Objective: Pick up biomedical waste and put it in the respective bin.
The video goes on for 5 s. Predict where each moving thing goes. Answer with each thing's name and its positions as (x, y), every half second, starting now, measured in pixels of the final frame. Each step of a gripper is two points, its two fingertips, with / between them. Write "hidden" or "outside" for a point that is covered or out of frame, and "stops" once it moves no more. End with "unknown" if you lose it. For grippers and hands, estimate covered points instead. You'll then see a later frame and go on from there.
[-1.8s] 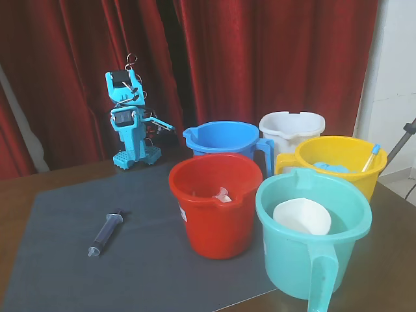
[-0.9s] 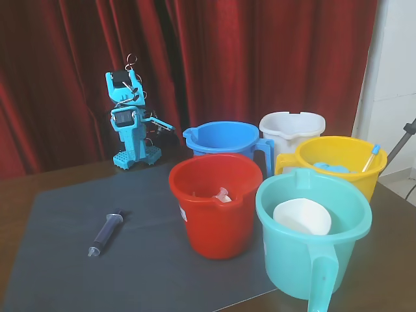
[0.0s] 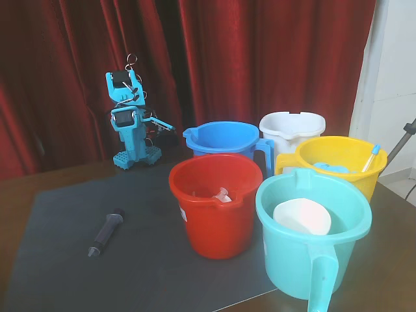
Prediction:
gripper: (139, 163)/(139, 163) (140, 166)/(140, 166) (122, 140)/(122, 140) (102, 131)/(102, 131) (95, 189)/(95, 189) (88, 192)/(88, 192) (87, 193)/(83, 194) (112, 197)/(74, 205) (125, 215)/(88, 222) (126, 229)/(89, 237) (127, 242)/(90, 251)

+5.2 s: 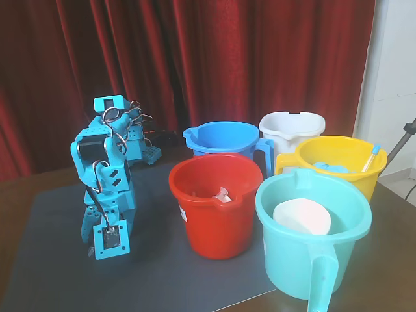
clear syringe with dark plunger: (107, 233) (98, 234) (97, 234) (97, 234) (96, 234) (96, 234) (96, 234) (100, 233) (112, 230) (112, 230) (115, 214)
gripper: (127, 245)/(91, 252) (115, 252)/(113, 252) (115, 253)/(115, 253) (100, 238)/(100, 238) (115, 247)/(100, 254) (106, 227)/(88, 233) (111, 223)/(78, 238) (117, 221)/(86, 236) (118, 226)/(110, 229) (118, 230)/(116, 231) (125, 218)/(123, 218)

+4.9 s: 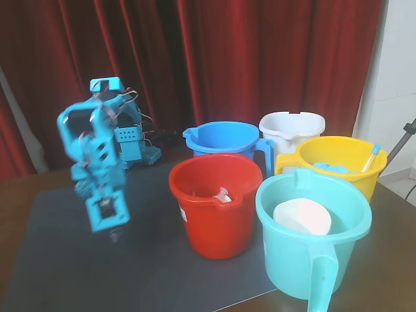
clear syringe with dark plunger: (110, 222) (134, 182) (164, 131) (217, 112) (222, 130) (209, 139) (205, 126) (209, 124) (223, 173) (229, 196) (229, 196)
gripper: (118, 222)/(116, 222) (138, 200)/(136, 201) (172, 155)/(169, 156) (224, 133)/(222, 134) (226, 156)/(224, 156) (222, 157)/(220, 158) (212, 147)/(210, 148) (216, 143)/(214, 144) (220, 144)/(211, 148) (220, 145)/(212, 149) (161, 82)/(161, 82)

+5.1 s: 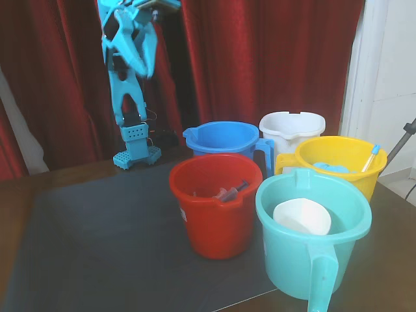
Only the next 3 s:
gripper: (150, 80)/(150, 80) (114, 121)/(114, 121) (121, 166)/(121, 166) (127, 170)/(127, 170) (136, 168)/(136, 168) stops

